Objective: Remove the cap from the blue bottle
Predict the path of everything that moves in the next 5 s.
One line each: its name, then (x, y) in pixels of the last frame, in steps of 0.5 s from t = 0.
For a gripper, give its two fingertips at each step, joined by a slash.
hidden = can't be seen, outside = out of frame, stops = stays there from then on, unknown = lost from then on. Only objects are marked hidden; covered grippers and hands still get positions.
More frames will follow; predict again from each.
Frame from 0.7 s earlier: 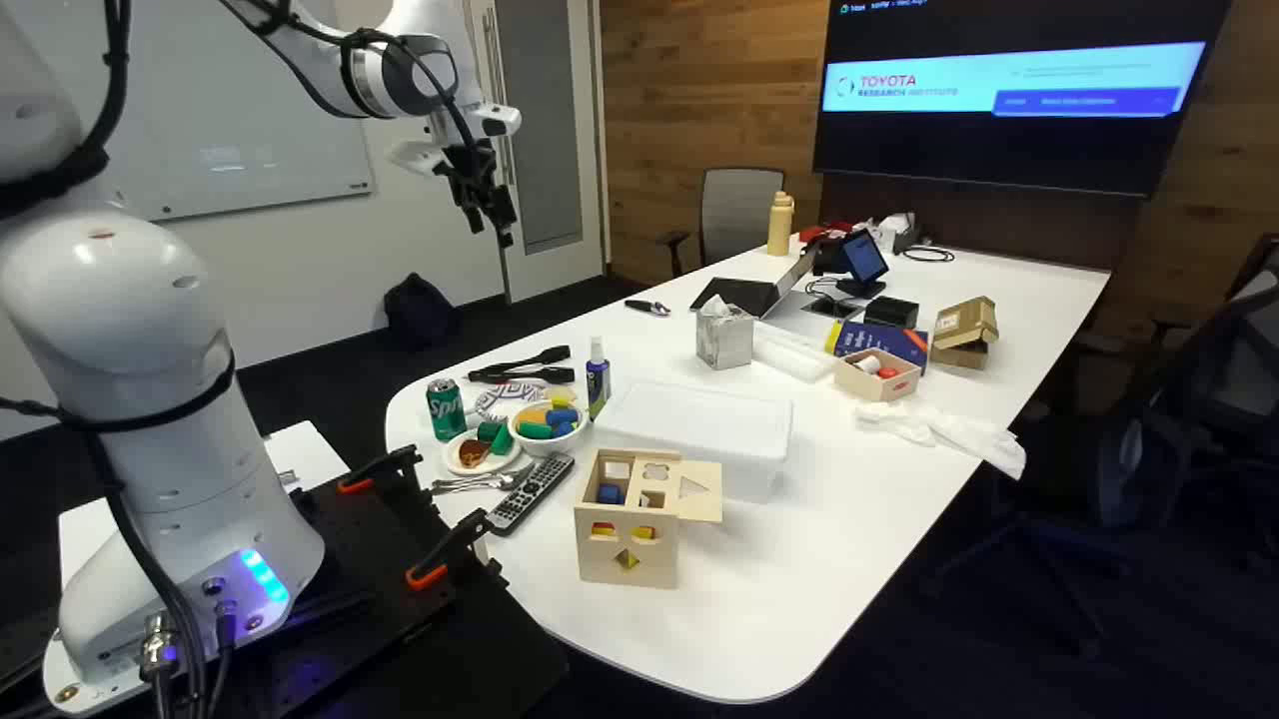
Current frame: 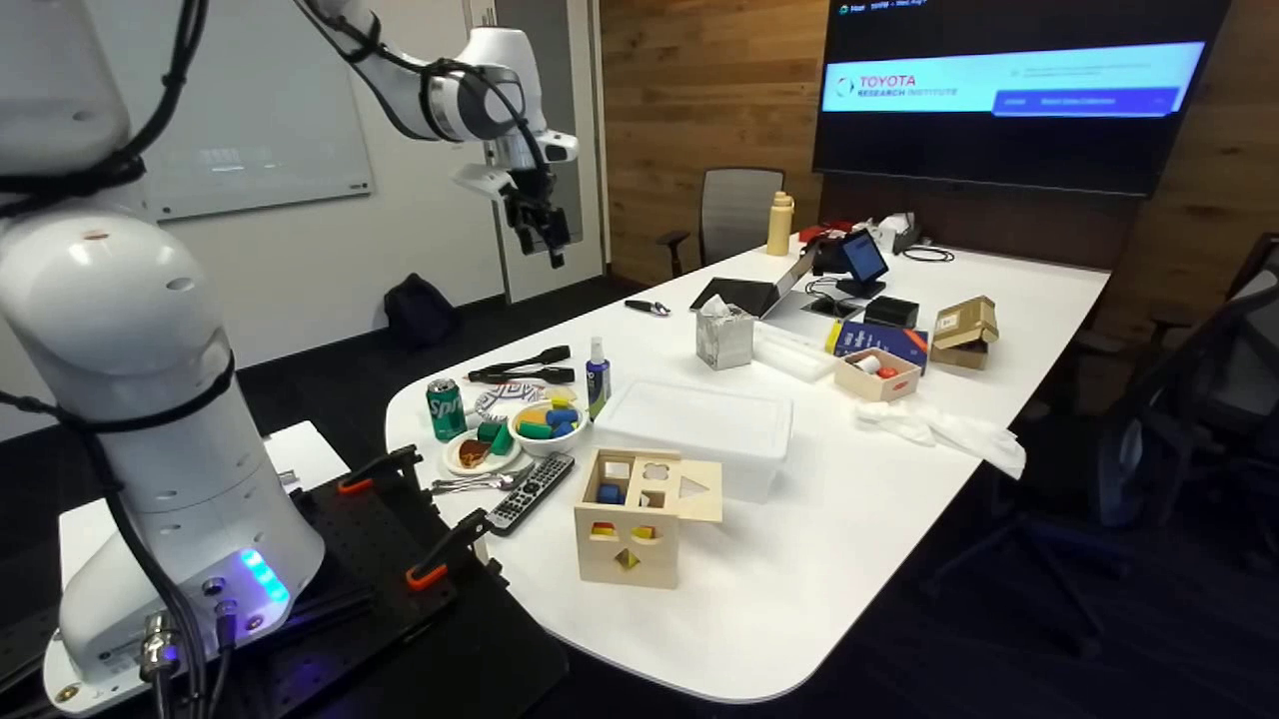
gripper: (559, 266)/(530, 253) (598, 315)/(569, 298) (597, 339)/(570, 321) (596, 349)/(572, 331) (602, 348)/(578, 333) (606, 351)/(586, 339) (604, 351)/(596, 346) (605, 347)/(599, 343) (602, 325)/(596, 321) (599, 328)/(592, 325) (598, 368)/(591, 365)

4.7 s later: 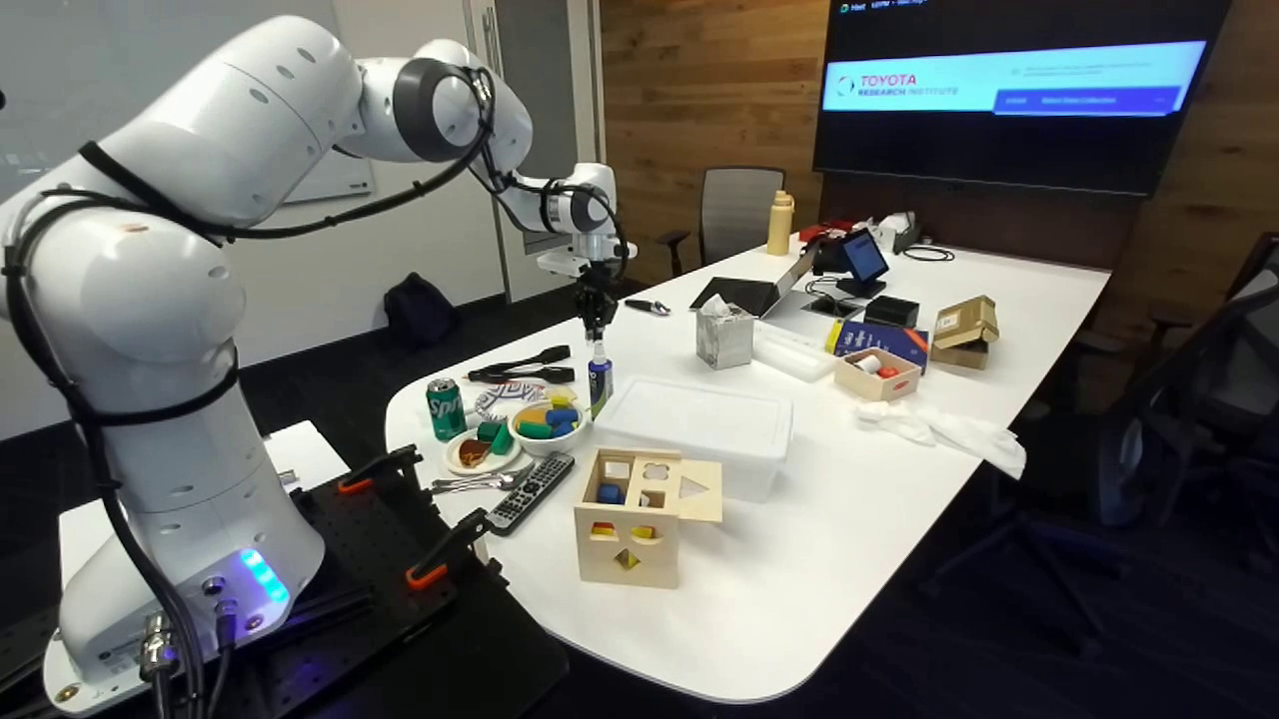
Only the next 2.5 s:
gripper: (598, 343)/(591, 340) (599, 376)/(592, 373) (596, 390)/(589, 387) (600, 379)/(579, 372) (605, 325)/(577, 317) (615, 295)/(592, 284)

